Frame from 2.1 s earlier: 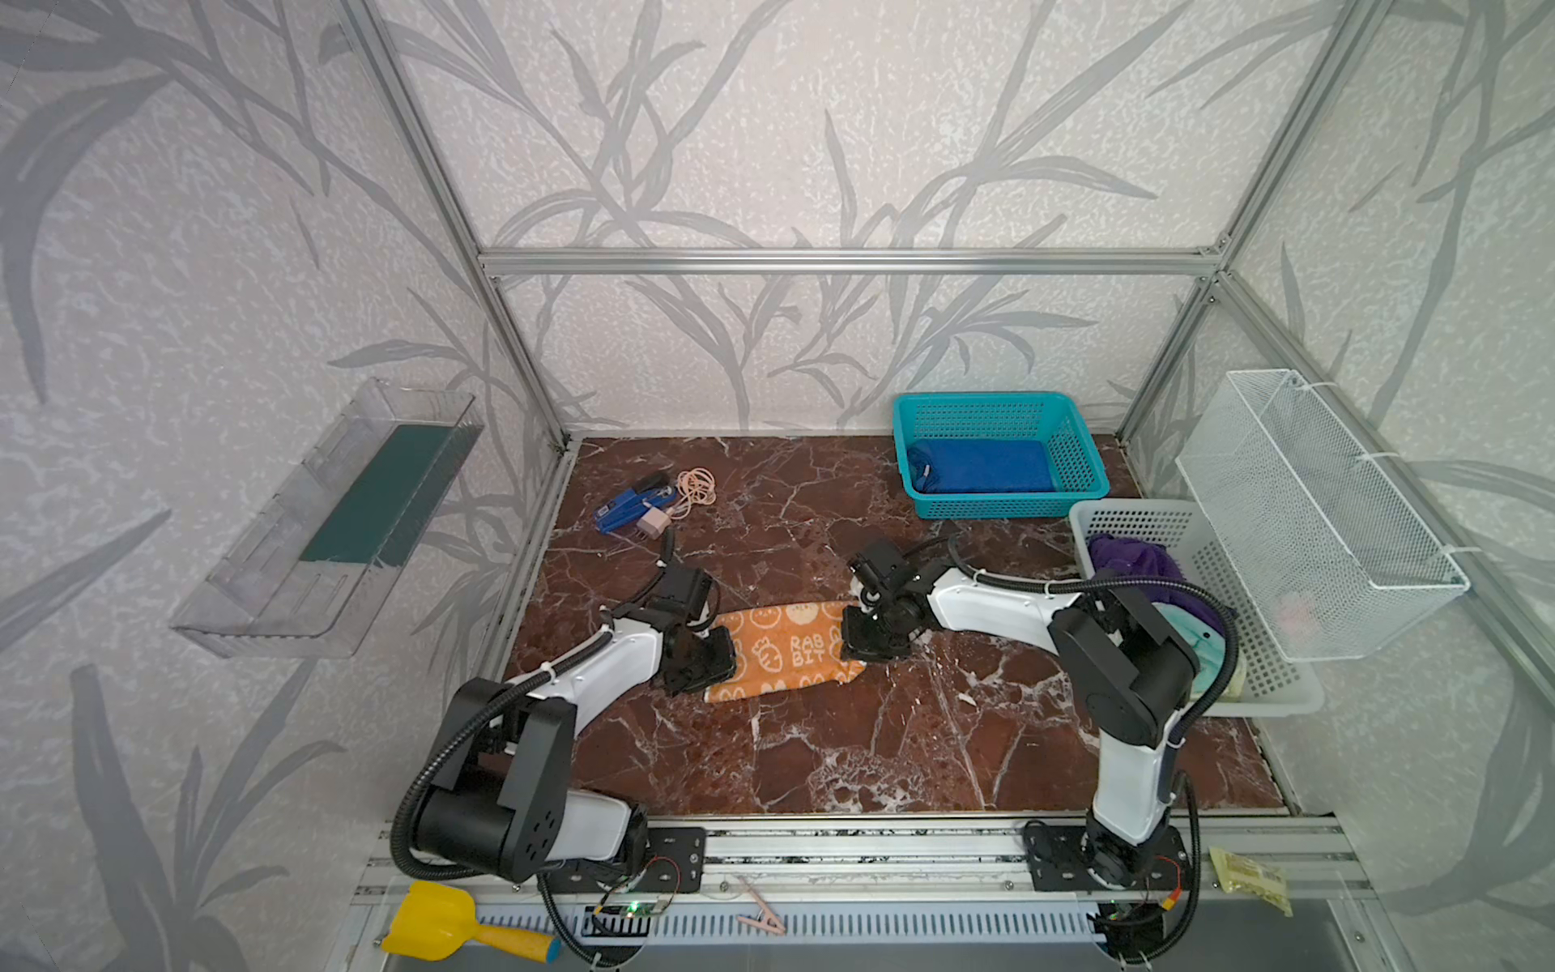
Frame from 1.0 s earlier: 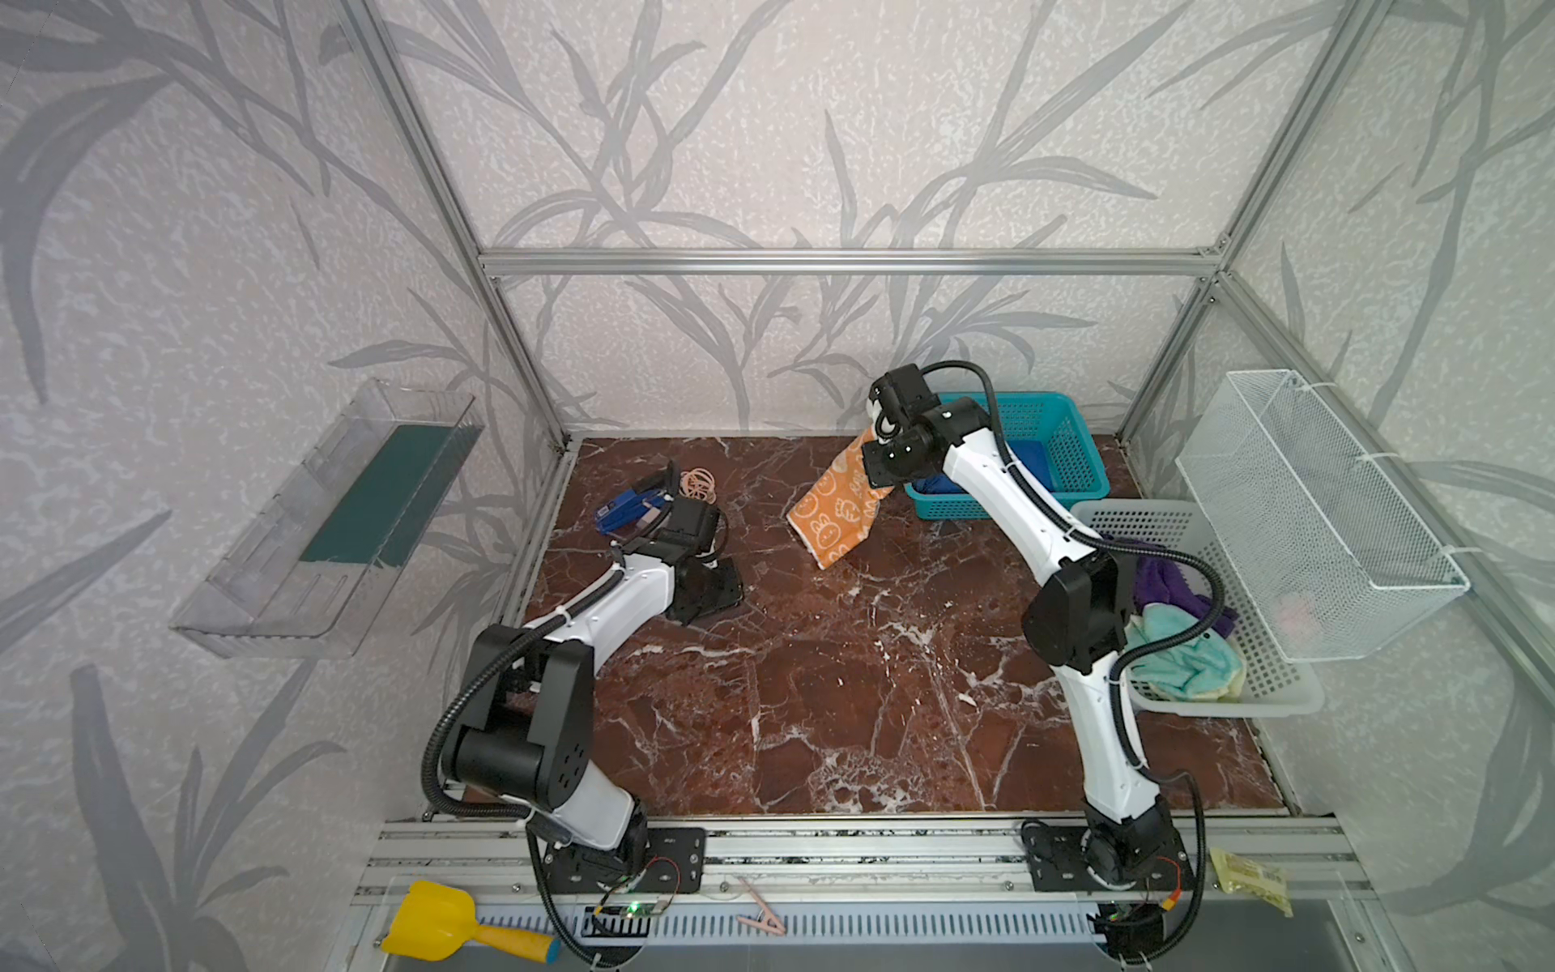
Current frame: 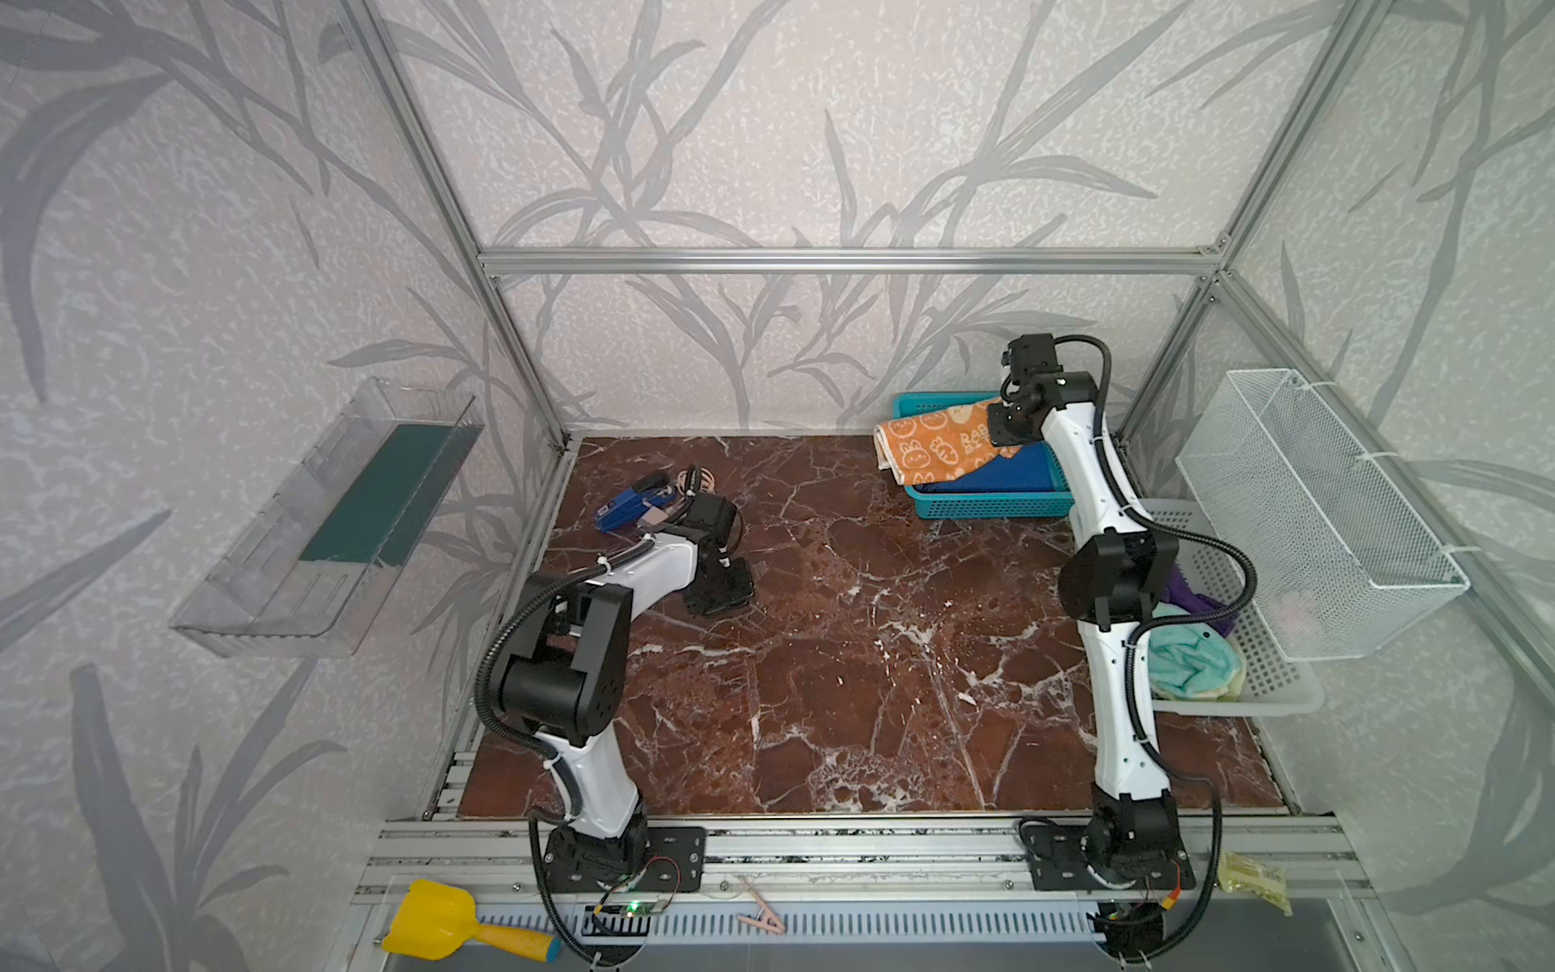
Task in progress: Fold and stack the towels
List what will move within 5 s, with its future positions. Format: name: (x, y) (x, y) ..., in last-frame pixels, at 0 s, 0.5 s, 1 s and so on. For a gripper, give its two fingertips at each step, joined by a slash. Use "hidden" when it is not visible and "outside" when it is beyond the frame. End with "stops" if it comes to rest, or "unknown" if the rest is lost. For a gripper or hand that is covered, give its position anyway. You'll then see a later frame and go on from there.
orange patterned towel: (945, 442) (971, 462) stops
purple towel: (1154, 581) (1154, 581) (1154, 581) (1154, 581) (1154, 581) (1152, 583) (1148, 582) (1144, 575) (1128, 531) (986, 566) (854, 620)
robot's left gripper: (736, 607)/(748, 602) (740, 608)/(752, 603) (744, 607)/(755, 603) (760, 605)/(772, 602) (819, 582)/(833, 584) (843, 578)/(858, 581) (847, 582)/(861, 585) (851, 576)/(865, 579) (858, 552)/(871, 556) (832, 535)/(846, 537) (764, 571)/(780, 571)
robot's right gripper: (1010, 429)/(1011, 429) (1026, 458)/(1027, 458) (1031, 466)/(1060, 462) (1019, 466)/(1051, 460) (1073, 507)/(1111, 503) (1104, 549)/(1131, 546) (1109, 548)/(1140, 546) (1132, 531)/(1133, 531) (1148, 453)/(1149, 453) (990, 432)/(992, 431) (891, 545)/(920, 538)

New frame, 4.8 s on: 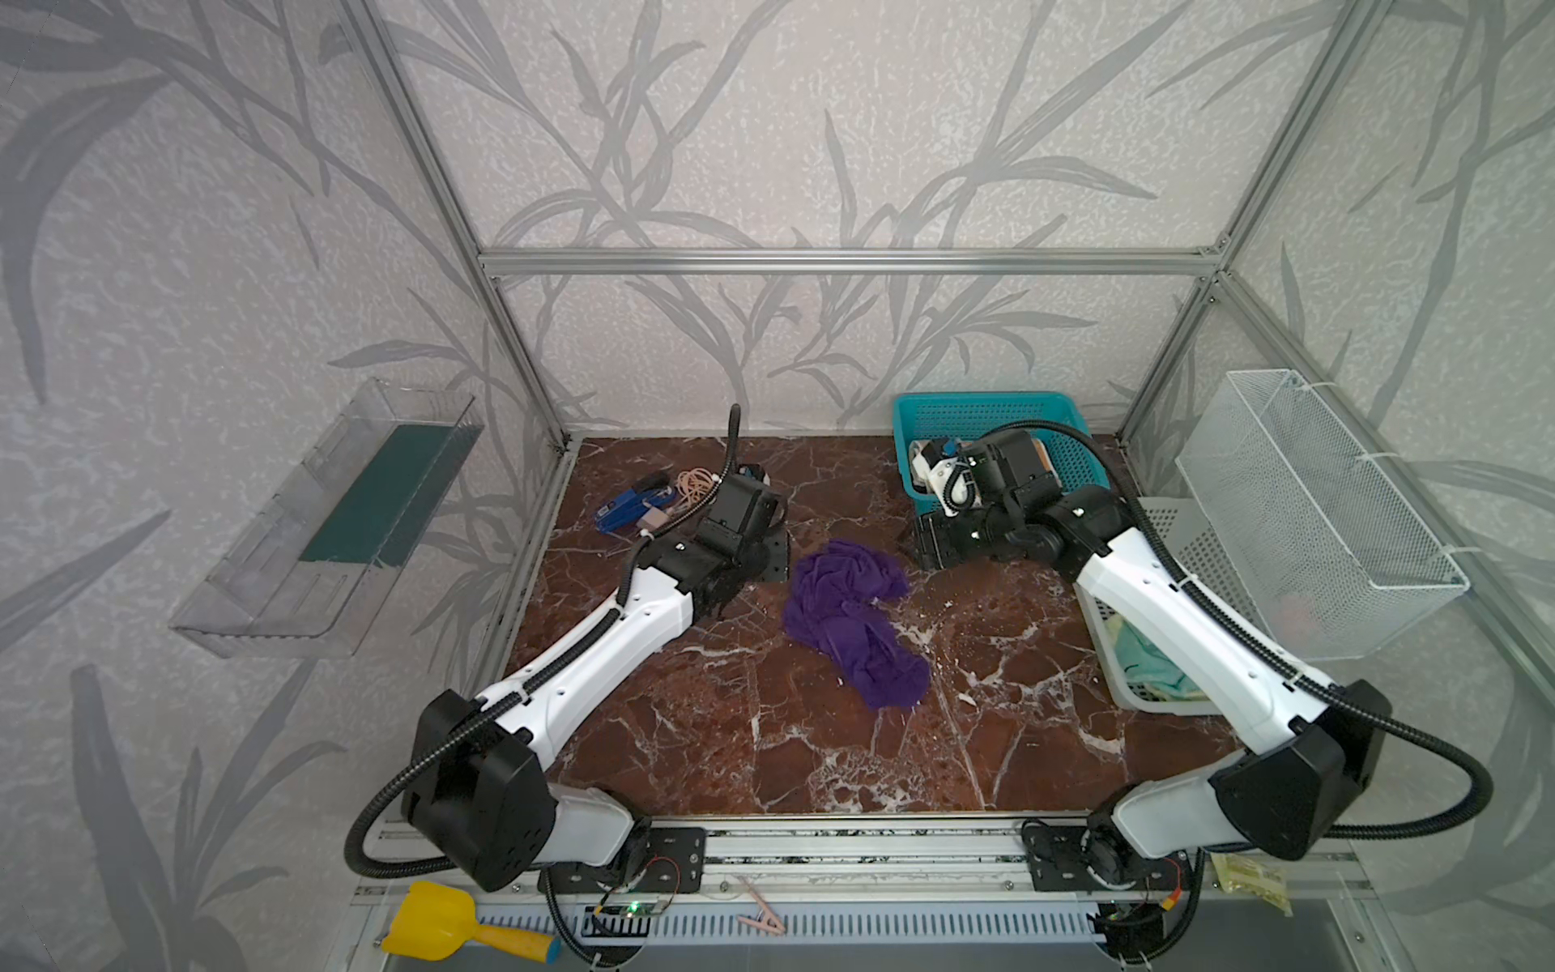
purple towel: (853, 620) (858, 620) (854, 622) (853, 622) (853, 622) (855, 620) (837, 594) (829, 575) (831, 566) (834, 511) (860, 503)
robot's left gripper: (766, 547)/(783, 547) (792, 609)/(807, 609) (839, 604)/(853, 602) (841, 606)/(860, 602) (846, 606)/(862, 603) (853, 576)/(853, 576) (780, 548)/(780, 548) (783, 554)/(784, 554) (773, 525)/(773, 525) (714, 399)/(714, 399) (658, 356)/(658, 356)
robot's right gripper: (890, 536)/(919, 528) (893, 618)/(916, 615) (912, 678)/(941, 677) (908, 679)/(934, 679) (907, 687)/(927, 688) (924, 680)/(924, 680) (898, 635)/(917, 631) (894, 655)/(915, 648) (899, 583)/(899, 583) (973, 422)/(973, 422) (1025, 357)/(1025, 357)

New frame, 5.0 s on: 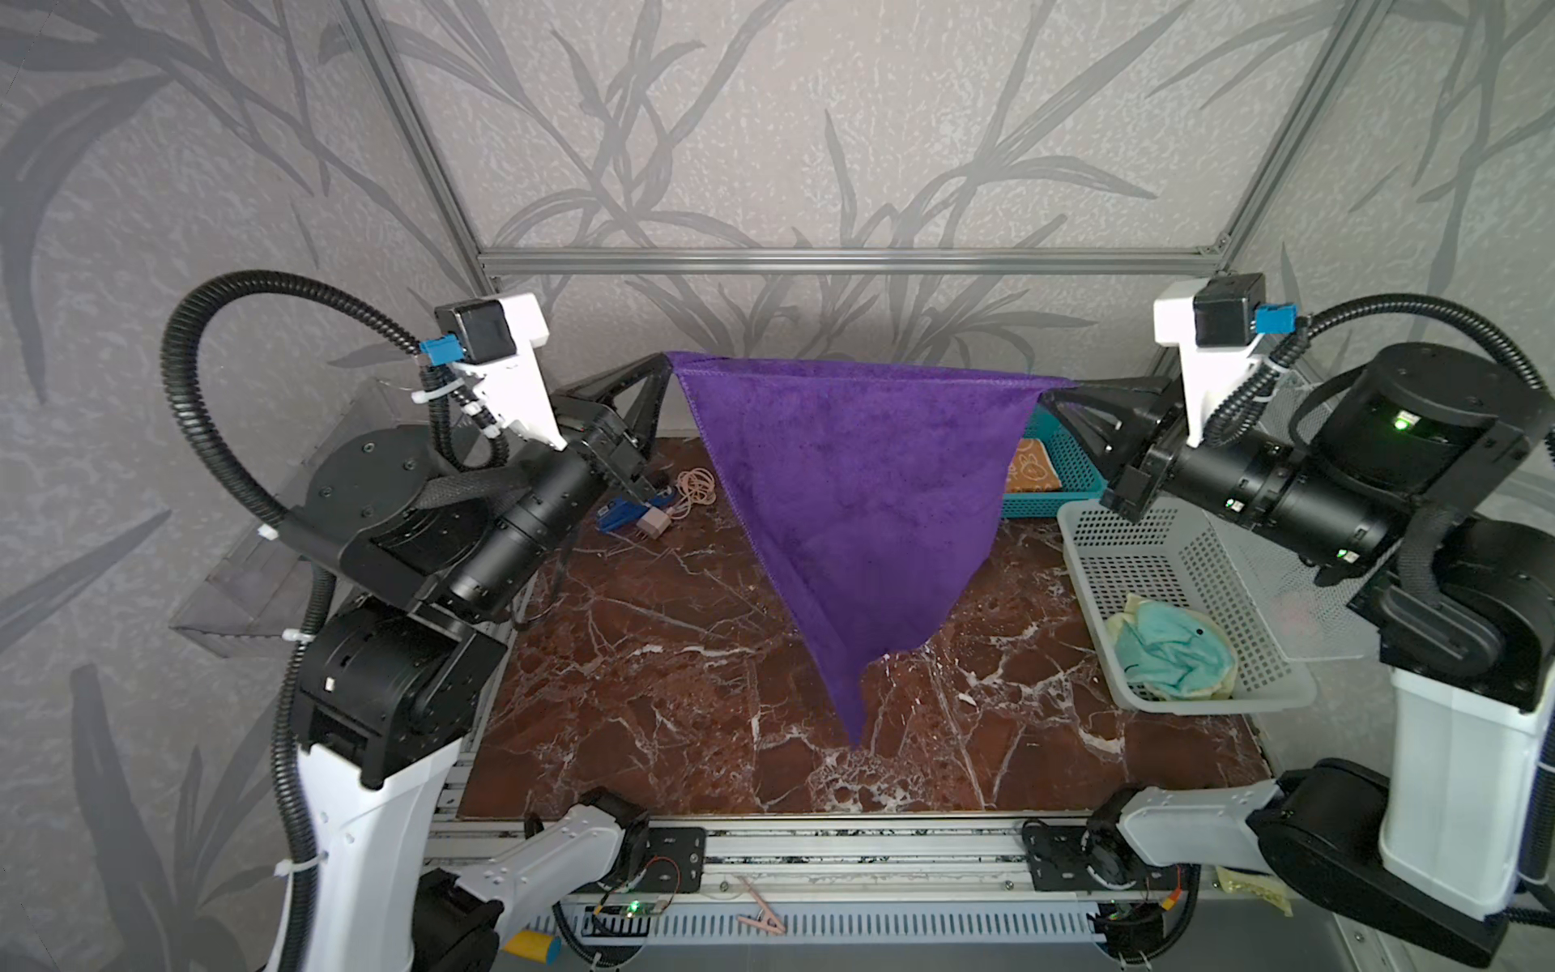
purple towel: (860, 503) (848, 535) (899, 566) (1132, 661) (1028, 659) (923, 656) (923, 656) (920, 652) (902, 630) (866, 598) (831, 566)
robot's left gripper: (658, 356)/(658, 356) (672, 389)/(672, 389) (613, 440)/(613, 440) (645, 467)/(645, 467) (738, 545)/(752, 542) (774, 603)/(797, 599) (788, 627)/(826, 625) (809, 623)/(809, 623) (782, 543)/(783, 543) (739, 441)/(739, 441) (689, 455)/(689, 455)
robot's right gripper: (1025, 357)/(1025, 357) (1013, 394)/(1013, 394) (1050, 433)/(1050, 433) (1024, 488)/(1025, 488) (856, 533)/(856, 533) (868, 552)/(868, 552) (876, 550)/(877, 550) (888, 541)/(888, 541) (916, 478)/(917, 478) (943, 421)/(943, 421) (965, 446)/(965, 445)

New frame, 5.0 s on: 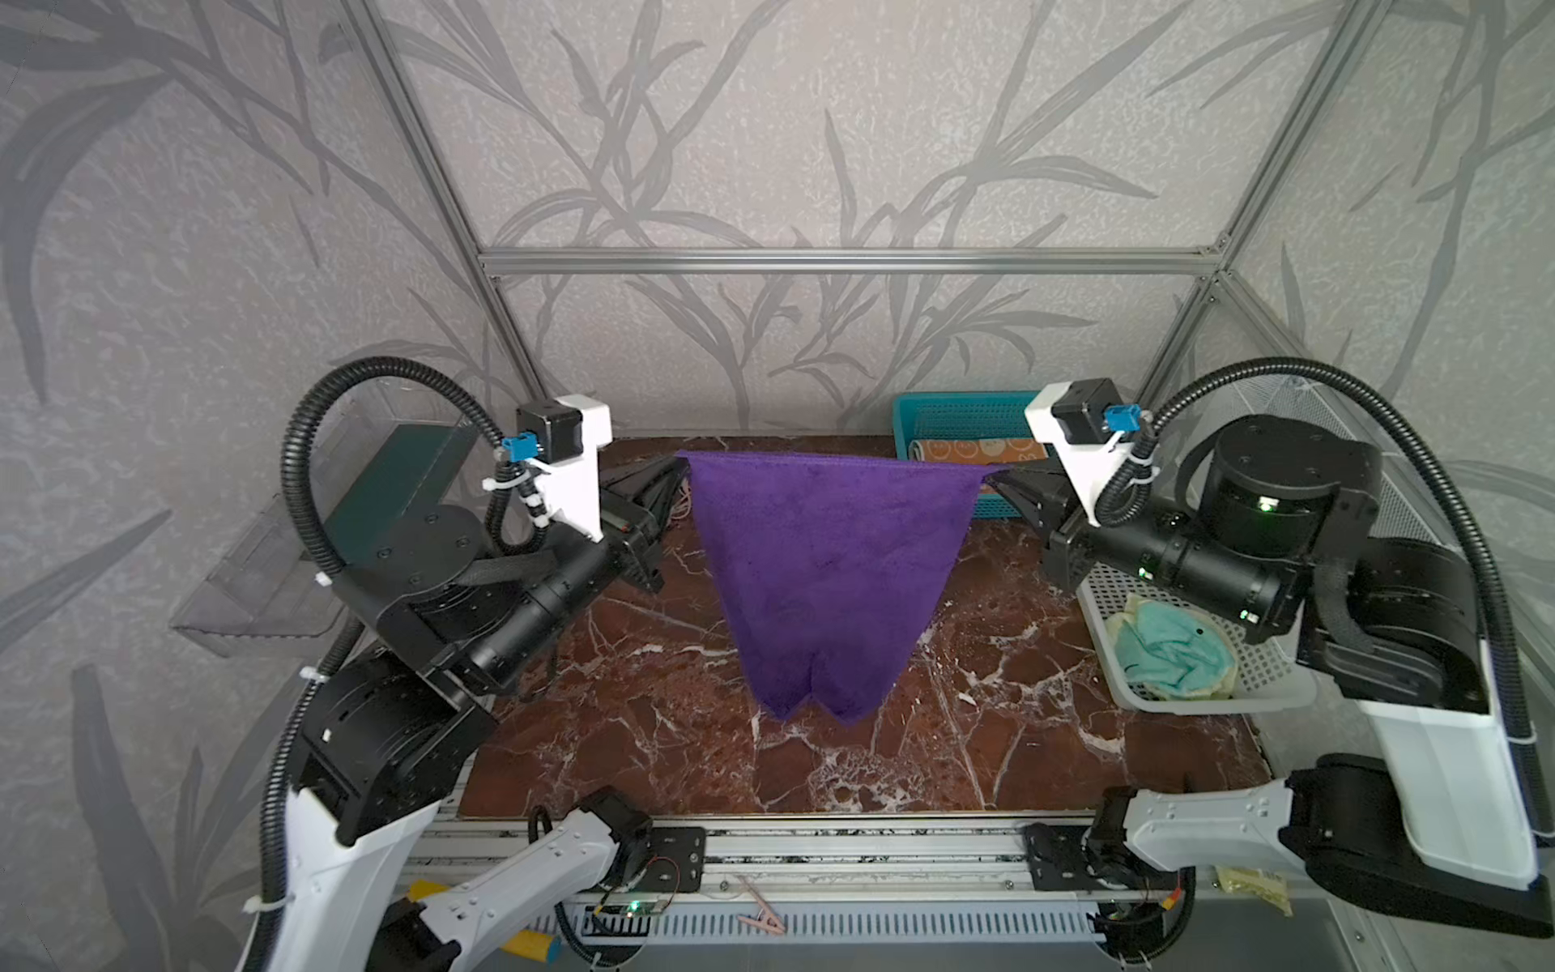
purple towel: (831, 566) (822, 565) (813, 565) (804, 564) (797, 526) (805, 513) (810, 557) (821, 598) (814, 577) (804, 552) (801, 550)
robot's left gripper: (689, 455)/(689, 455) (686, 400)/(686, 400) (718, 406)/(719, 406) (735, 409)/(735, 409) (730, 389)/(730, 389) (667, 374)/(667, 374) (656, 406)/(656, 406) (728, 427)/(728, 427) (735, 414)/(735, 414) (739, 405)/(739, 405) (692, 389)/(692, 389)
robot's right gripper: (965, 446)/(965, 445) (950, 414)/(950, 414) (892, 413)/(892, 413) (867, 426)/(867, 426) (872, 405)/(872, 405) (915, 403)/(915, 402) (933, 436)/(933, 436) (923, 420)/(923, 420) (870, 423)/(870, 423) (867, 415)/(867, 415) (849, 385)/(849, 385)

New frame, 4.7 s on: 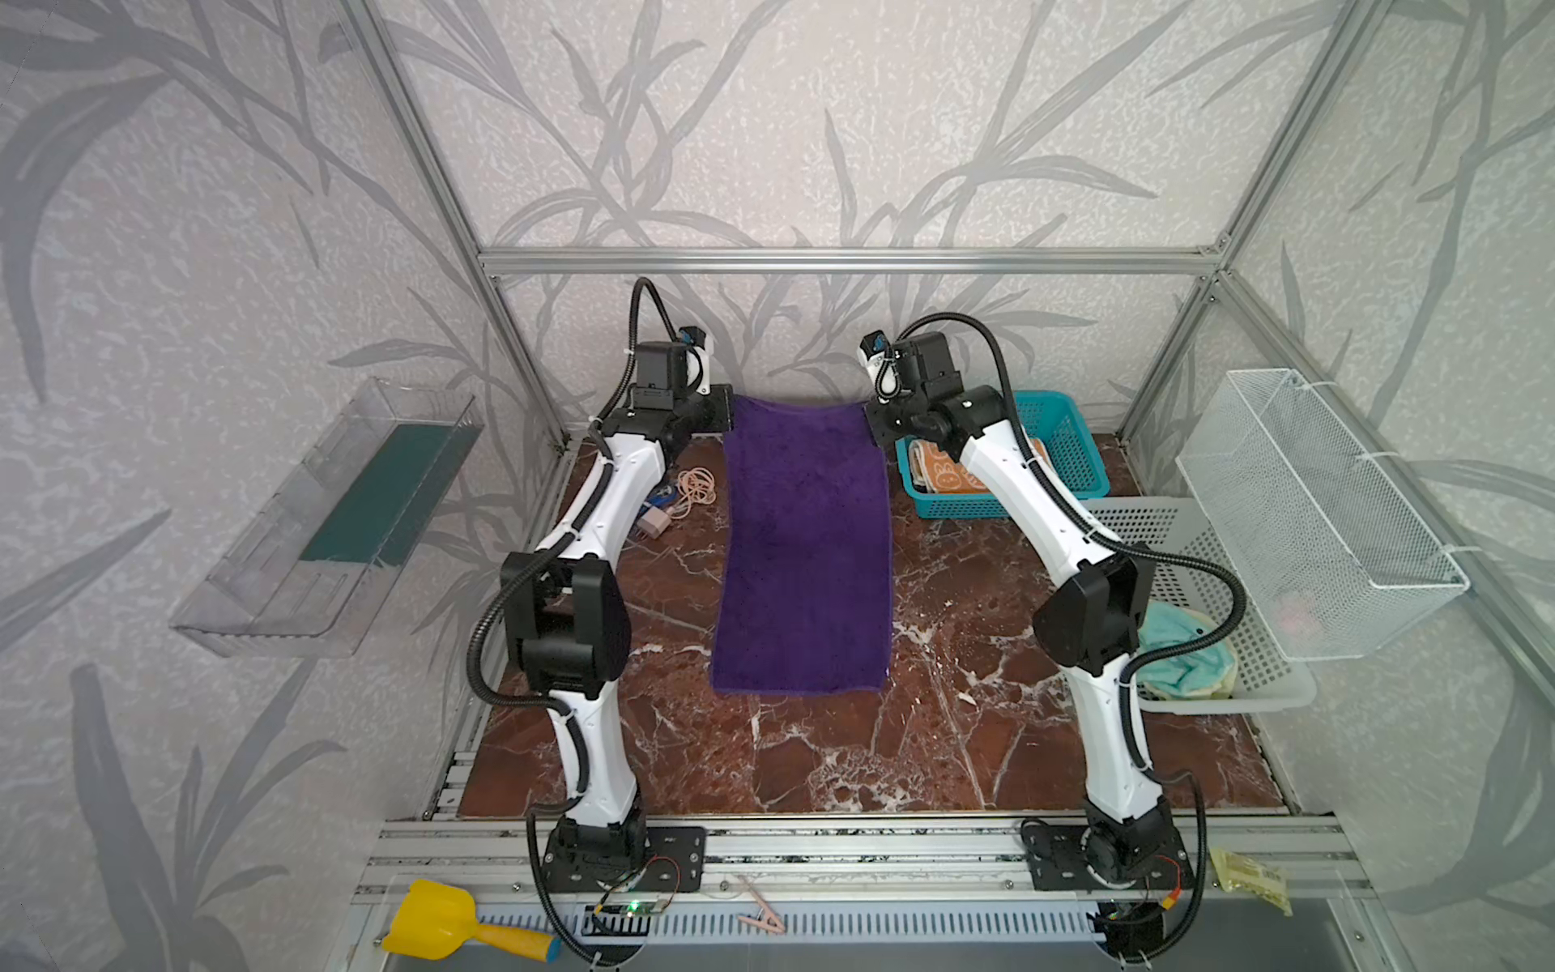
purple towel: (804, 549) (799, 551) (795, 555) (797, 575) (797, 611) (799, 616) (799, 622) (799, 627) (797, 632) stops
robot's left gripper: (726, 398)/(726, 398) (688, 392)/(688, 392) (712, 407)/(712, 407) (710, 478)/(710, 478) (711, 564)/(711, 564) (706, 607)/(706, 607) (711, 666)/(711, 666) (711, 669)/(711, 669) (702, 671)/(702, 671) (674, 678)/(684, 671) (677, 667)/(690, 660)
robot's right gripper: (870, 407)/(870, 407) (835, 389)/(835, 389) (858, 414)/(859, 414) (880, 449)/(880, 449) (887, 573)/(887, 573) (885, 615)/(885, 615) (885, 663)/(886, 663) (889, 675)/(889, 675) (881, 683)/(881, 683) (900, 692)/(923, 684) (855, 696)/(875, 686)

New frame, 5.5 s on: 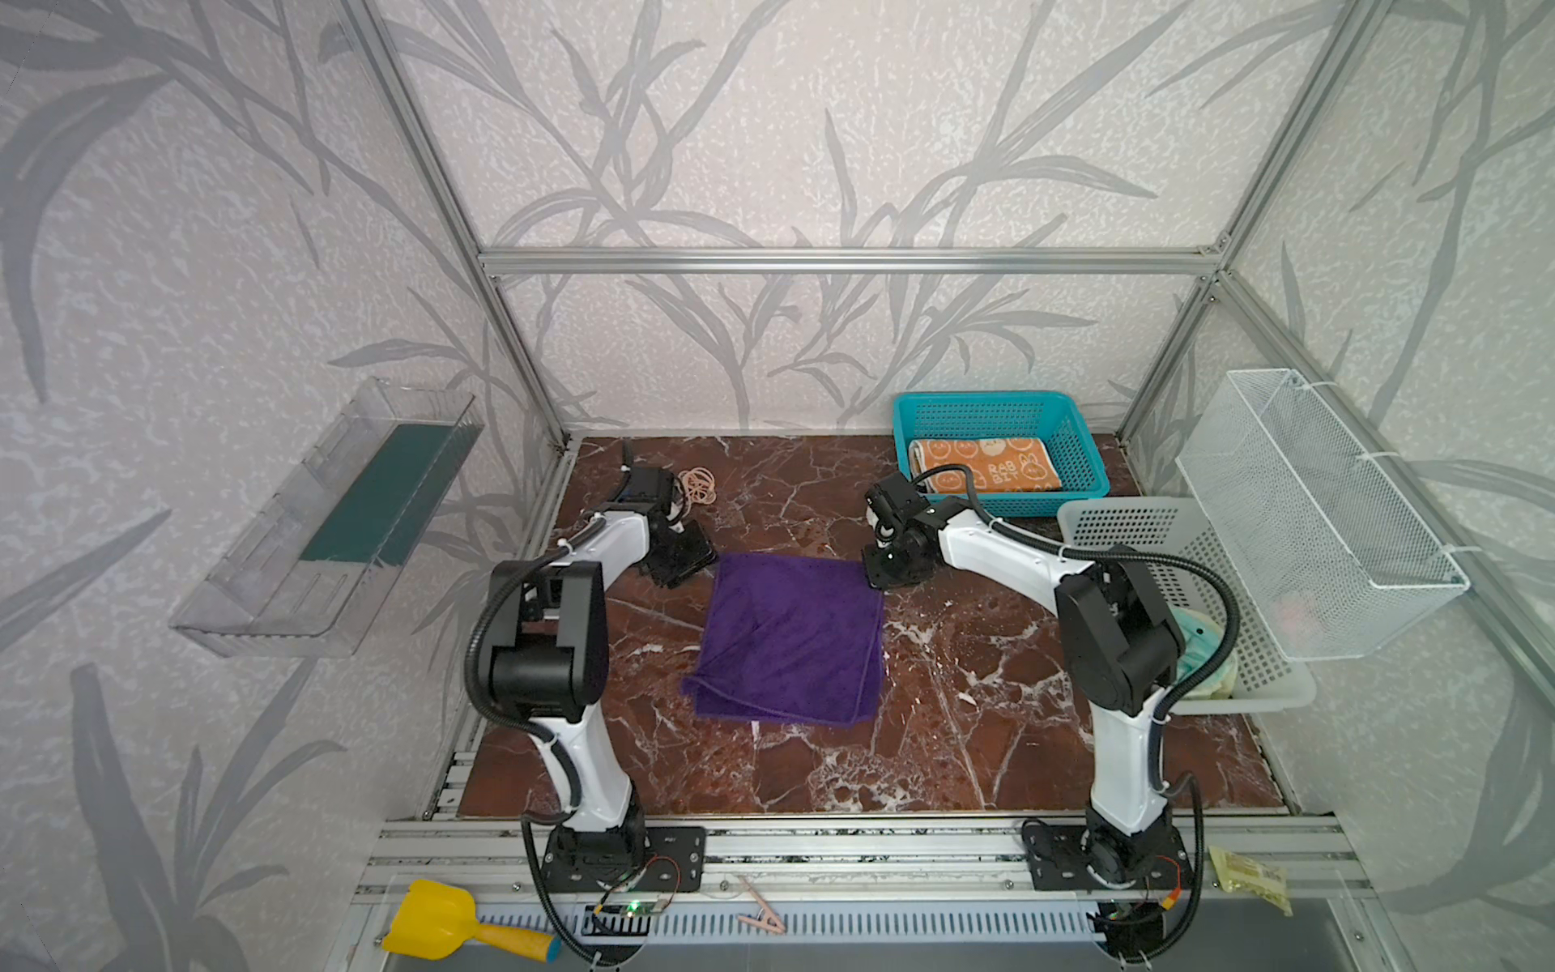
purple towel: (792, 639) (792, 630) (792, 621) (792, 612) (815, 603) (838, 593) (816, 615) (810, 590) (808, 601) (808, 618) (812, 620)
robot's left gripper: (699, 572)/(721, 558) (715, 556)/(736, 537) (730, 553)/(740, 542) (730, 516)/(730, 516) (730, 437)/(730, 437) (722, 487)/(722, 487) (732, 541)/(732, 541) (727, 502)/(728, 502) (721, 568)/(721, 568) (714, 578)/(714, 578) (700, 616)/(712, 609)
robot's right gripper: (867, 582)/(881, 580) (866, 573)/(891, 572) (865, 568)/(883, 568) (874, 534)/(875, 534) (902, 460)/(902, 460) (950, 513)/(950, 513) (905, 549)/(906, 549) (893, 514)/(893, 514) (897, 578)/(898, 578) (892, 592)/(893, 592) (890, 636)/(906, 635)

